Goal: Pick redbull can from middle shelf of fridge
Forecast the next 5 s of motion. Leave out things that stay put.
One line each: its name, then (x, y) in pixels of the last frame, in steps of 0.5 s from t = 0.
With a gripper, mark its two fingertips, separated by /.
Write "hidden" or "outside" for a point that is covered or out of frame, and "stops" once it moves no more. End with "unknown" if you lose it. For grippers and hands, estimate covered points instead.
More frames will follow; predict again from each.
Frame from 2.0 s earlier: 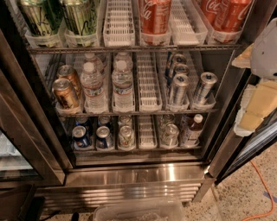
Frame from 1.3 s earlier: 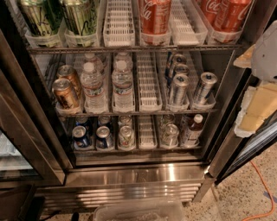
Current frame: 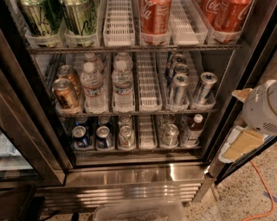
robot gripper with yellow fingers: (222, 160)/(232, 93) (216, 164)/(235, 99) (204, 159)/(232, 99) (190, 151)/(228, 96) (184, 146)/(225, 93) (180, 141)/(223, 89) (175, 134)/(222, 85) (173, 127)/(223, 82) (172, 125)/(226, 84) (173, 124)/(229, 88) (176, 125)/(234, 95)

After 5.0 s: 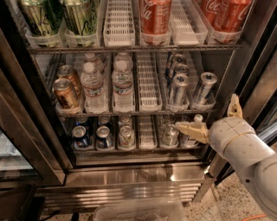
robot gripper with yellow fingers: (176, 125)/(234, 95) (176, 122)/(233, 94) (178, 115)/(231, 90) (181, 109)/(231, 86) (186, 102)/(230, 84) (190, 98)/(228, 84) (192, 96)/(228, 84) (190, 96)/(225, 86) (188, 95)/(223, 86) (190, 92)/(224, 85) (191, 91)/(221, 85)

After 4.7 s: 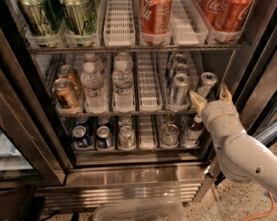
silver and blue Red Bull can: (205, 89) (204, 89) (203, 88) (202, 88) (201, 84) (200, 81) (202, 81) (208, 84) (209, 95) (200, 109) (180, 121)
robot gripper with yellow fingers: (190, 92)/(224, 85) (191, 91)/(220, 85) (192, 91)/(217, 85) (192, 91)/(214, 85) (191, 88)/(213, 81) (190, 84)/(211, 76) (191, 85)/(214, 76) (196, 88)/(221, 79) (198, 101)/(223, 90) (189, 117)/(214, 103) (169, 131)/(193, 112)

